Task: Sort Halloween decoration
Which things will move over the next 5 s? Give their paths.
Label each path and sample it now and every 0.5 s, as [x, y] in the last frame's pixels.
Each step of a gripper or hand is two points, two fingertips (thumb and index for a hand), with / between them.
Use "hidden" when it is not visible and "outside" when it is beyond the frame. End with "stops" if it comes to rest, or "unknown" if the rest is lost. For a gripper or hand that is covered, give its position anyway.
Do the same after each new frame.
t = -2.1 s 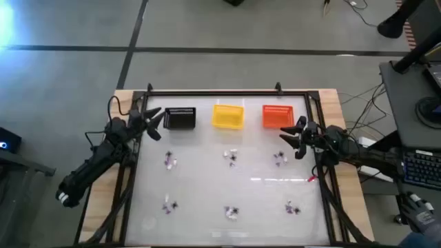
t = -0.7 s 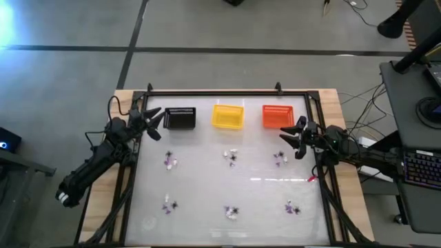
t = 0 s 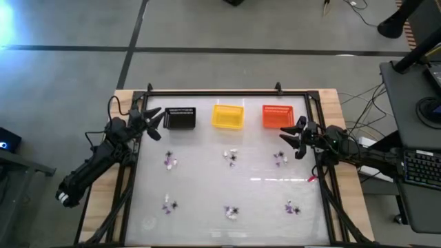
left robot hand: [159, 138]/[165, 112] [159, 138]/[165, 112] [159, 138]/[165, 112] [159, 138]/[165, 112] [159, 138]/[165, 112] [159, 138]/[165, 112] [158, 138]/[164, 111] [157, 136]/[163, 109] [155, 132]/[159, 105] [153, 134]/[160, 106] [151, 134]/[161, 107]
robot's left gripper: [162, 109]/[165, 113] [162, 109]/[165, 113] [162, 109]/[165, 113] [162, 109]/[165, 113] [162, 109]/[165, 113] [162, 109]/[165, 112] [162, 109]/[164, 111] [161, 107]/[163, 110] [159, 104]/[162, 107] [159, 103]/[161, 107] [158, 97]/[159, 101]

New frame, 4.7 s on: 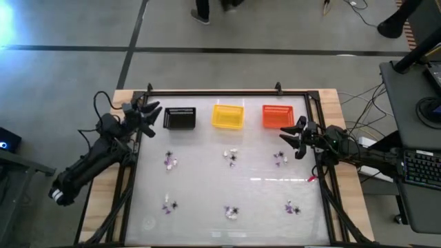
left robot hand: [152, 136]/[162, 107] [150, 133]/[161, 107] [149, 130]/[160, 106] [147, 129]/[160, 105] [147, 129]/[160, 105] [144, 129]/[158, 105] [136, 133]/[150, 109] [130, 140]/[147, 115] [127, 146]/[142, 120] [126, 152]/[138, 125] [125, 153]/[137, 126]
right robot hand: [297, 158]/[279, 136] [296, 155]/[280, 132] [295, 152]/[281, 128] [294, 151]/[281, 125] [294, 151]/[282, 126] [296, 150]/[282, 125] [301, 143]/[285, 119] [298, 136]/[283, 116] [294, 143]/[281, 129] [290, 154]/[280, 146] [288, 160]/[281, 155]
robot's left gripper: [160, 103]/[162, 107] [158, 97]/[160, 100] [158, 99]/[160, 102] [158, 103]/[160, 105] [158, 103]/[160, 105] [156, 102]/[158, 104] [148, 107]/[151, 110] [144, 111]/[147, 114] [140, 116]/[143, 120] [136, 121]/[138, 125] [135, 122]/[137, 126]
robot's right gripper: [277, 136]/[277, 131] [277, 136]/[278, 131] [277, 133]/[278, 129] [279, 126]/[281, 121] [279, 126]/[281, 121] [279, 126]/[281, 122] [279, 120]/[280, 116] [276, 116]/[279, 113] [281, 133]/[286, 132] [285, 152]/[291, 151] [285, 159]/[291, 158]

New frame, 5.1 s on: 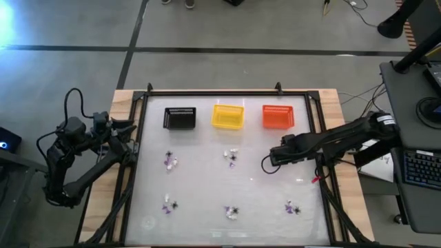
left robot hand: [125, 153]/[137, 126] [125, 153]/[137, 126] [125, 153]/[137, 126] [125, 153]/[137, 127] [125, 154]/[136, 127] [125, 154]/[136, 127] [125, 154]/[136, 127] [120, 153]/[132, 127] [116, 153]/[128, 126] stops
right robot hand: [288, 161]/[281, 156] [288, 161]/[282, 158] [288, 161]/[283, 158] [287, 158]/[282, 156] [284, 151]/[278, 147] [279, 141]/[272, 136] [275, 138]/[268, 134] [273, 140]/[264, 137] [271, 141]/[262, 139] stops
robot's right gripper: [283, 160]/[290, 159] [282, 162]/[288, 161] [285, 161]/[286, 161] [285, 160]/[285, 160] [278, 142]/[279, 142] [279, 127]/[279, 127] [267, 134]/[268, 134] [265, 140]/[266, 139] [262, 136]/[262, 136] [268, 139]/[270, 138] [264, 144]/[270, 141]

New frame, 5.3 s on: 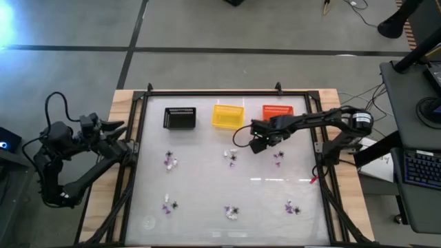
right robot hand: [265, 146]/[258, 143] [263, 145]/[257, 141] [264, 143]/[258, 139] [271, 134]/[265, 130] [278, 124]/[271, 120] [275, 127]/[266, 125] [271, 131]/[262, 128] [267, 134]/[258, 131] [264, 135]/[257, 132] stops
robot's right gripper: [261, 146]/[267, 143] [259, 144]/[264, 142] [262, 144]/[262, 144] [262, 132]/[263, 132] [272, 115]/[272, 115] [259, 123]/[262, 122] [252, 132]/[256, 130] [254, 132]/[258, 131] [257, 134]/[262, 132] [257, 135]/[261, 134] [259, 136]/[259, 136]

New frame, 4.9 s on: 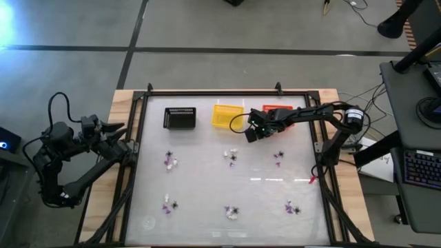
left robot hand: [114, 156]/[127, 130] [114, 156]/[127, 130] [114, 156]/[127, 130] [114, 156]/[127, 130] [114, 156]/[127, 130] [114, 157]/[128, 133] [115, 159]/[133, 138] [122, 159]/[142, 139] [129, 156]/[149, 139] [137, 153]/[152, 141] [141, 152]/[152, 143]
right robot hand: [261, 135]/[257, 133] [264, 135]/[259, 133] [270, 128]/[266, 125] [280, 120]/[275, 117] [280, 120]/[274, 117] [282, 122]/[273, 118] [281, 126]/[270, 122] [277, 132]/[266, 127] stops
robot's left gripper: [126, 124]/[128, 129] [126, 124]/[128, 129] [126, 125]/[128, 129] [126, 125]/[128, 129] [126, 125]/[128, 129] [126, 125]/[128, 129] [135, 132]/[136, 136] [144, 135]/[144, 139] [151, 135]/[151, 137] [158, 140]/[159, 142] [156, 141]/[157, 143]
robot's right gripper: [259, 136]/[259, 135] [260, 136]/[260, 136] [265, 123]/[265, 123] [281, 115]/[281, 115] [279, 119]/[281, 118] [275, 120]/[281, 118] [264, 127]/[270, 125] [256, 131]/[261, 129] stops

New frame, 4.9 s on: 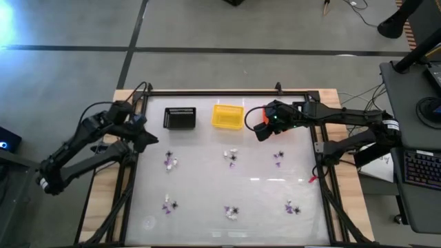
left robot hand: [140, 152]/[152, 142] [143, 153]/[151, 146] [146, 157]/[153, 152] [152, 158]/[159, 155] [157, 161]/[164, 158] [160, 164]/[167, 161] [162, 165]/[168, 162] [163, 164]/[168, 162] [164, 163]/[168, 161] [165, 154]/[169, 152] [168, 141]/[173, 138]
robot's left gripper: [157, 140]/[158, 142] [153, 142]/[154, 144] [160, 153]/[161, 155] [161, 155]/[163, 157] [165, 158]/[167, 161] [165, 161]/[167, 163] [165, 161]/[167, 164] [165, 162]/[166, 162] [166, 164]/[166, 164] [170, 148]/[170, 148] [170, 129]/[170, 129]

